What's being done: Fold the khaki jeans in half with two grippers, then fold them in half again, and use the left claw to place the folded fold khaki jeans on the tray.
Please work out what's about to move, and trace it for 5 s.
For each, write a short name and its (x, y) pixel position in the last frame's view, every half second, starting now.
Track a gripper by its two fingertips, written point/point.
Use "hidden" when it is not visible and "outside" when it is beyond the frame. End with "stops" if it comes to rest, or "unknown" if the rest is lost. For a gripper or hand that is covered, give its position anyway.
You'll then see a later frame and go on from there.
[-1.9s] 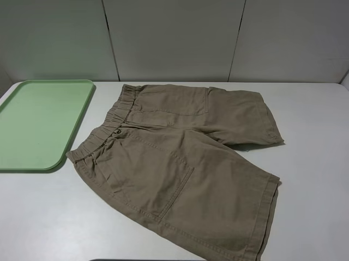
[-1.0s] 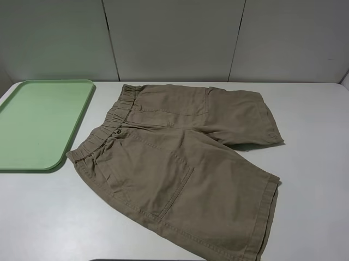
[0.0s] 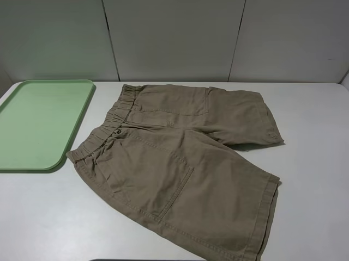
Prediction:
left gripper: outside outside outside (36, 180)/(46, 149) (53, 185)/(70, 155) (63, 187)/(81, 158) (69, 188)/(87, 160) (74, 189)/(91, 162) (76, 188)/(92, 162) stops
right gripper: outside outside outside (247, 210)/(257, 161) (240, 249)/(244, 214) (234, 260)/(238, 233) (228, 260)/(235, 235) (224, 260)/(232, 237) (226, 260)/(233, 243) (228, 260)/(234, 249) (229, 260)/(234, 252)

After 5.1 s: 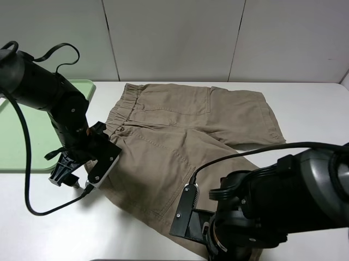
khaki jeans: (186, 160) (188, 161) (188, 161) (186, 160) (182, 156) (161, 149) (160, 143) (165, 136) (170, 129) (174, 127) (177, 125)
left gripper: (78, 188)/(93, 161) (80, 185)/(93, 164) (86, 177)/(93, 167) (89, 168)/(91, 166) (86, 159)/(88, 157) (64, 160)/(65, 158) (64, 154)/(66, 152) (71, 144)/(73, 142) (78, 134)/(81, 133) (82, 130)/(86, 129) (85, 128)/(89, 127)
right gripper: (229, 260)/(234, 253) (230, 260)/(232, 260) (229, 260)/(232, 260) (227, 256)/(229, 256) (222, 243)/(225, 241) (214, 187)/(217, 183) (213, 157)/(215, 154) (213, 137)/(216, 134) (214, 116)/(216, 115) (222, 106)/(225, 104) (234, 99)/(236, 96)

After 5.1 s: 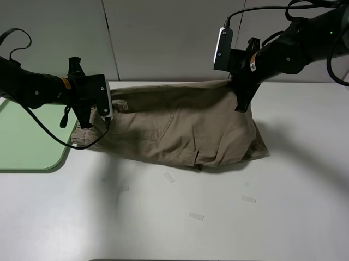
left gripper: (86, 127)/(90, 126) (87, 128)/(93, 124) (89, 130)/(101, 120) (82, 123)/(94, 112) (66, 106)/(74, 95) (47, 91)/(52, 79) outside outside outside outside outside
right gripper: (237, 97)/(239, 95) (239, 100)/(237, 96) (242, 107)/(233, 99) (240, 106)/(231, 97) (236, 100)/(229, 92) (233, 95)/(228, 86) (257, 105)/(252, 94) (282, 125)/(276, 111) (304, 140)/(298, 125) (306, 137)/(301, 121) (286, 133)/(311, 122)

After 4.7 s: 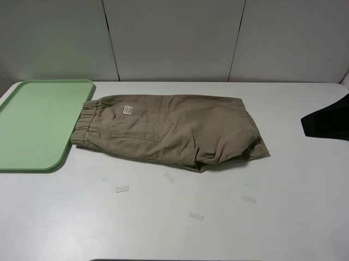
khaki jeans: (173, 130) (173, 130) (173, 130) (173, 130) (173, 130) (174, 130) (178, 130) (201, 127) (242, 123) (282, 118) (294, 121)
right gripper: (305, 135)/(301, 119) (275, 131)/(316, 123) (251, 121)/(294, 116) (240, 128)/(276, 122) (236, 135)/(268, 128) (234, 137)/(259, 132) (241, 134)/(249, 131) (262, 123)/(265, 121) (299, 101)/(301, 99) (336, 79)/(336, 78) (326, 83)/(328, 83)

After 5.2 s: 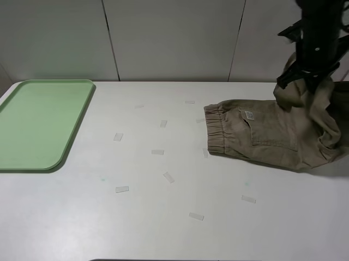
khaki jeans: (292, 124) (269, 132) (257, 129) stops
right gripper: (311, 91)/(315, 91) (262, 106)/(267, 105) (226, 114)/(265, 101) (218, 83)/(259, 72) (252, 90)/(301, 75) (317, 121)/(341, 115) outside outside outside outside outside

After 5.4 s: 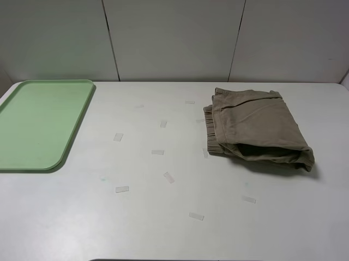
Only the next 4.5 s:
left gripper: outside outside outside (20, 113)/(65, 99) (115, 107)/(156, 98) (173, 120)/(213, 112) (196, 130)/(234, 122) (206, 135)/(240, 126) (225, 136)/(231, 133) (222, 137)/(226, 135)

